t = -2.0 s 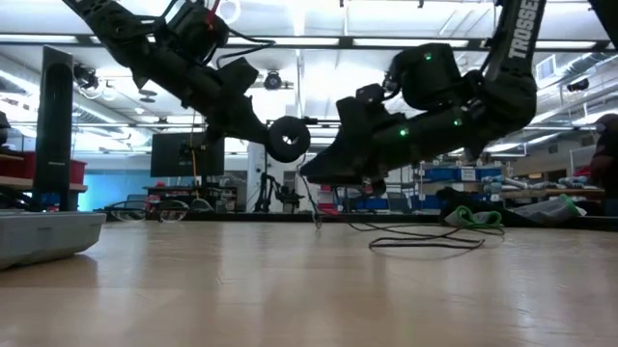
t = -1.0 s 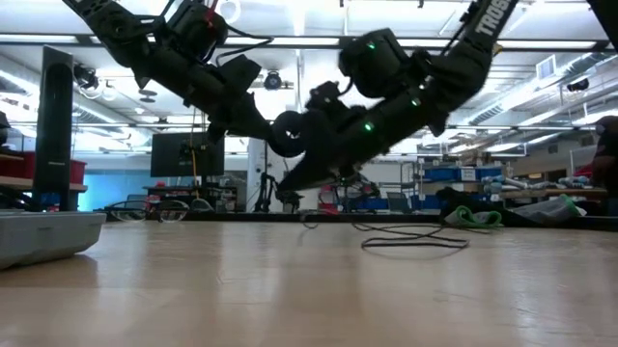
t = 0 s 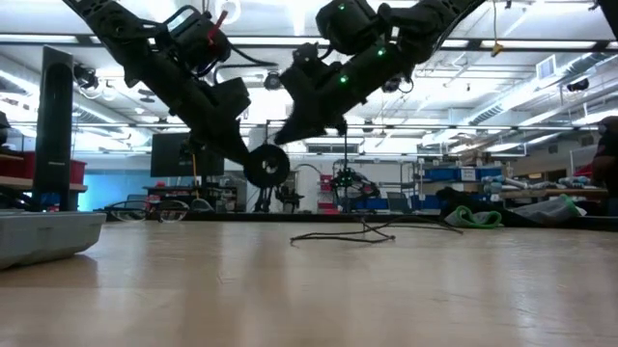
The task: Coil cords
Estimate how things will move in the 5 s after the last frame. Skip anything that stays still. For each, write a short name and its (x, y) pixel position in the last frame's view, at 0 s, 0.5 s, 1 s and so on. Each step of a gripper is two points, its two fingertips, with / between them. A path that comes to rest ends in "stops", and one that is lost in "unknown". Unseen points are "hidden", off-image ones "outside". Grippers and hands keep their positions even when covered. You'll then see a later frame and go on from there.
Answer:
black round spool: (267, 167) (275, 155) (283, 144) (282, 142) (280, 144) (274, 148) (273, 149) (272, 150) (273, 148) (281, 141) (279, 146)
thin black cord: (358, 220) (358, 221) (357, 223) (358, 225) (371, 229) (402, 236) stops
robot's left gripper: (254, 164)/(254, 164) (266, 153)/(266, 153) (269, 144)/(269, 144) (269, 143)/(269, 143) (267, 144)/(267, 144) (261, 149)/(261, 149) (261, 149)/(261, 149) (258, 152)/(258, 152) (260, 151)/(260, 151) (268, 141)/(268, 141) (265, 146)/(265, 146)
robot's right gripper: (275, 141)/(275, 141) (302, 169)/(304, 169) (306, 177)/(308, 177) (305, 187)/(307, 187) (341, 217)/(341, 217) (393, 233)/(393, 233) (375, 220)/(379, 220) (338, 187)/(346, 190) (403, 137)/(408, 141) (378, 145)/(383, 149) (312, 189)/(319, 190)

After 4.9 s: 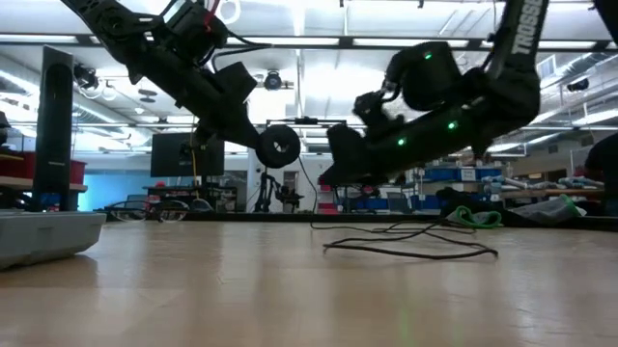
black round spool: (278, 147) (280, 143) (282, 139) (286, 133) (288, 133) (287, 160) (283, 180) (283, 181) (282, 182) stops
robot's left gripper: (265, 146)/(265, 146) (266, 144)/(266, 144) (269, 140)/(269, 140) (276, 130)/(276, 130) (276, 130)/(276, 130) (280, 149)/(280, 149) (267, 182)/(267, 182) (269, 180)/(269, 180) (269, 180)/(269, 180) (263, 186)/(263, 186) (263, 185)/(263, 185)
robot's right gripper: (320, 181)/(326, 182) (312, 196)/(325, 199) (311, 203)/(324, 207) (312, 201)/(321, 204) (315, 198)/(315, 199) (262, 170)/(262, 171) (282, 154)/(282, 154) (318, 189)/(323, 189) (334, 219)/(343, 220) (332, 202)/(340, 204) (339, 208)/(339, 208)

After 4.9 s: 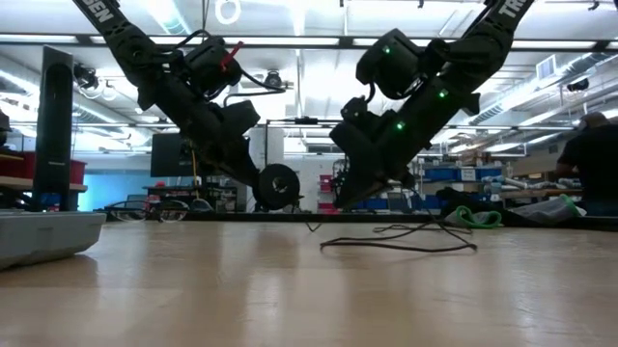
black round spool: (277, 187) (287, 176) (296, 165) (302, 160) (306, 159) (307, 156) (300, 168) (291, 182) (286, 189) (278, 197) (272, 203)
thin black cord: (394, 233) (390, 230) (385, 226) (382, 225) (380, 226) (380, 227) (370, 227) (368, 225) (365, 222) (362, 223) (360, 224)
robot's left gripper: (263, 186)/(263, 186) (271, 177)/(271, 177) (288, 155)/(288, 155) (286, 173)/(286, 173) (282, 180)/(282, 180) (294, 159)/(294, 159) (288, 170)/(288, 170) (277, 183)/(277, 183) (270, 191)/(270, 191) (259, 203)/(259, 203) (255, 206)/(255, 206)
robot's right gripper: (337, 206)/(337, 206) (339, 209)/(339, 209) (308, 173)/(308, 174) (288, 143)/(288, 143) (319, 163)/(319, 163) (333, 189)/(333, 189) (281, 170)/(281, 170) (280, 161)/(281, 161) (289, 159)/(289, 159) (307, 182)/(309, 183) (326, 206)/(331, 206)

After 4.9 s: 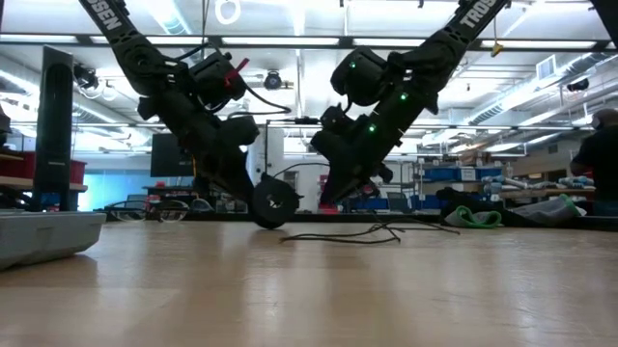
black round spool: (272, 203) (272, 203) (272, 203) (272, 203) (275, 200) (283, 192) (295, 176) (300, 167) (286, 187) (275, 196) (265, 201)
thin black cord: (360, 224) (360, 224) (360, 224) (360, 224) (361, 224) (363, 224) (361, 226) (342, 223) (329, 221) (325, 222) (324, 223)
robot's left gripper: (257, 205)/(257, 205) (254, 207)/(254, 207) (256, 206)/(256, 206) (256, 206)/(256, 206) (256, 205)/(256, 205) (257, 205)/(257, 205) (280, 181)/(280, 181) (292, 163)/(292, 163) (272, 190)/(272, 190) (249, 211)/(249, 211) (242, 217)/(242, 217)
robot's right gripper: (321, 203)/(326, 204) (370, 170)/(373, 170) (376, 137)/(377, 140) (333, 158)/(339, 165) (334, 169)/(341, 179) (345, 184)/(345, 184) (348, 214)/(348, 214) (282, 179)/(282, 179) (272, 161)/(272, 161) (296, 182)/(296, 182) (325, 210)/(325, 210)

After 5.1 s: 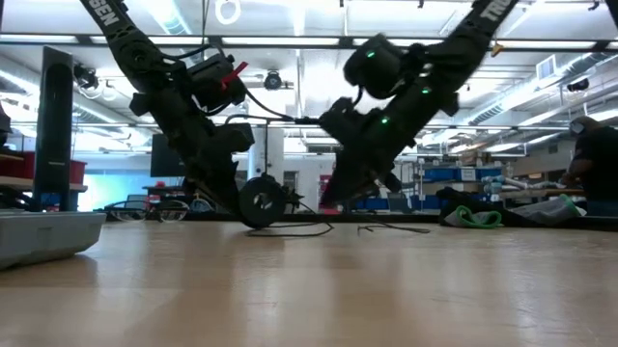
black round spool: (263, 202) (263, 202) (264, 202) (264, 202) (270, 194) (280, 179) (290, 164) (276, 196) (272, 204) stops
thin black cord: (323, 224) (323, 224) (325, 224) (327, 216) (328, 209) (327, 204) (326, 200) (332, 220) (334, 226) stops
robot's left gripper: (242, 216)/(242, 216) (244, 216)/(244, 216) (246, 214)/(246, 214) (245, 215)/(245, 215) (248, 213)/(248, 213) (296, 161)/(296, 161) (282, 179)/(282, 179) (255, 213)/(255, 213) (255, 219)/(255, 219) stops
robot's right gripper: (323, 204)/(323, 204) (330, 197)/(333, 199) (301, 221)/(314, 227) (307, 205)/(308, 205) (329, 197)/(329, 197) (315, 193)/(315, 193) (283, 151)/(284, 152) (283, 153)/(287, 156) (315, 189)/(320, 191) (355, 207)/(359, 207) (340, 195)/(344, 198)

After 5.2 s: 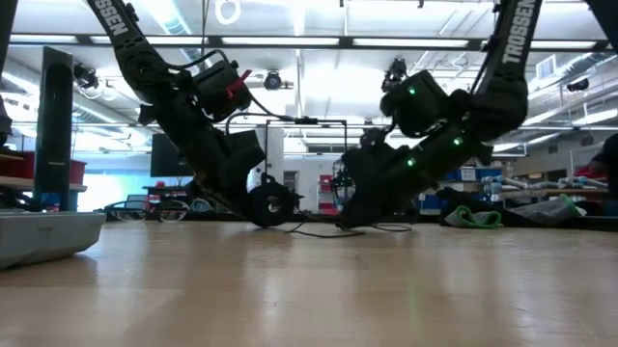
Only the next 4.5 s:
black round spool: (269, 204) (270, 204) (270, 204) (276, 201) (286, 192) (303, 173) (304, 171) (293, 183) (282, 193) (281, 193)
thin black cord: (334, 227) (327, 227) stops
robot's left gripper: (253, 220)/(253, 220) (253, 220)/(253, 220) (253, 220)/(253, 220) (254, 220)/(254, 220) (267, 211)/(267, 211) (298, 181)/(298, 181) (295, 183)/(295, 183) (279, 199)/(279, 199) (269, 206)/(269, 206) (268, 208)/(268, 208)
robot's right gripper: (336, 224)/(340, 226) (329, 223)/(335, 228) (329, 225)/(336, 230) (321, 221)/(327, 220) (325, 228)/(325, 228) (324, 229)/(324, 229) (281, 183)/(281, 183) (326, 197)/(326, 197) (370, 163)/(370, 163) (331, 206)/(331, 207)

